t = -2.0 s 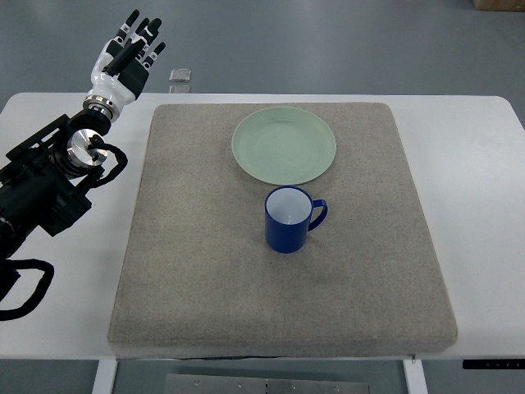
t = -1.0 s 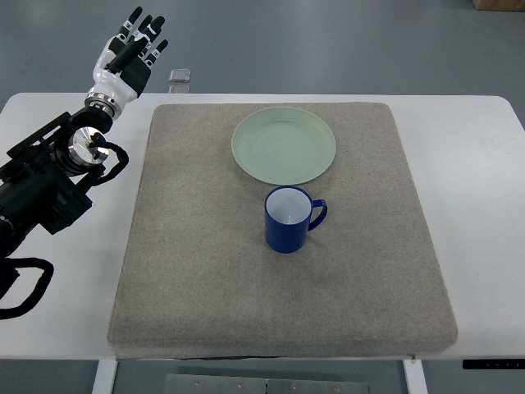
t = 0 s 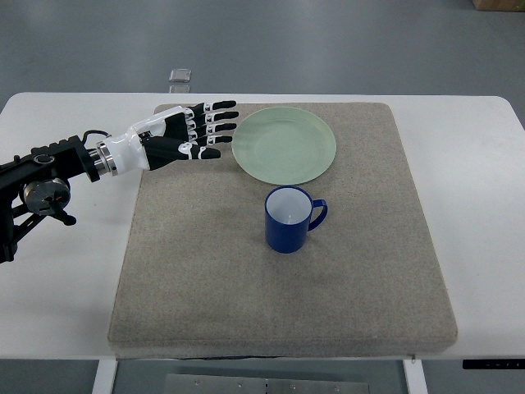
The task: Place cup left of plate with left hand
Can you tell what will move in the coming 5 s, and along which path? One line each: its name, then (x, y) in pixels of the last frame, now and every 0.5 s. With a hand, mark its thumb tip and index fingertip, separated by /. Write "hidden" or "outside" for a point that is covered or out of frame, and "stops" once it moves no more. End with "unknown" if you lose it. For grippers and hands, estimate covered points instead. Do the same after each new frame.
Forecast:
blue mug with white interior: (291, 219) (291, 219) (291, 219) (293, 221) (293, 221) (293, 221) (293, 221) (294, 221) (293, 219) (281, 201) (254, 160)
black and white robot hand: (219, 154)/(235, 103) (236, 182)/(257, 130) (253, 211)/(279, 156) (269, 235)/(298, 178) (271, 228)/(296, 172) (283, 234)/(307, 179) (289, 238)/(314, 183) (295, 240)/(320, 191) (298, 231)/(319, 194) (289, 207)/(305, 176) (267, 164)/(272, 131)

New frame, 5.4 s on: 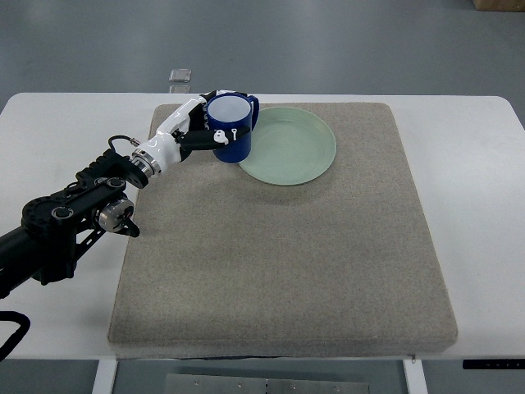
blue mug with white interior: (231, 127) (198, 120) (184, 120) (177, 123) (171, 127) (171, 130) (171, 132) (169, 131) stops
black and white robot hand: (249, 129)/(246, 95) (217, 119)/(209, 88) (203, 116)/(193, 88) (196, 120)/(185, 91) (191, 124)/(179, 95) (190, 127)/(178, 98) (191, 129)/(180, 100) (190, 128)/(177, 99) (193, 133)/(166, 87) (191, 125)/(162, 79) (184, 105)/(155, 56)

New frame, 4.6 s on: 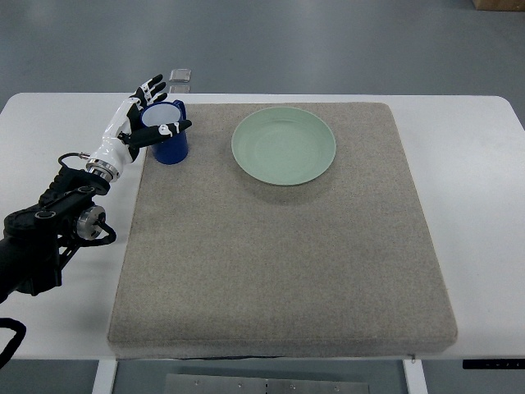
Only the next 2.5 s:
black and white robot hand: (190, 123)/(161, 76) (182, 98)/(154, 49) (124, 4)/(92, 0) (127, 1)/(93, 0) (129, 0)/(96, 0) (131, 0)/(98, 0)

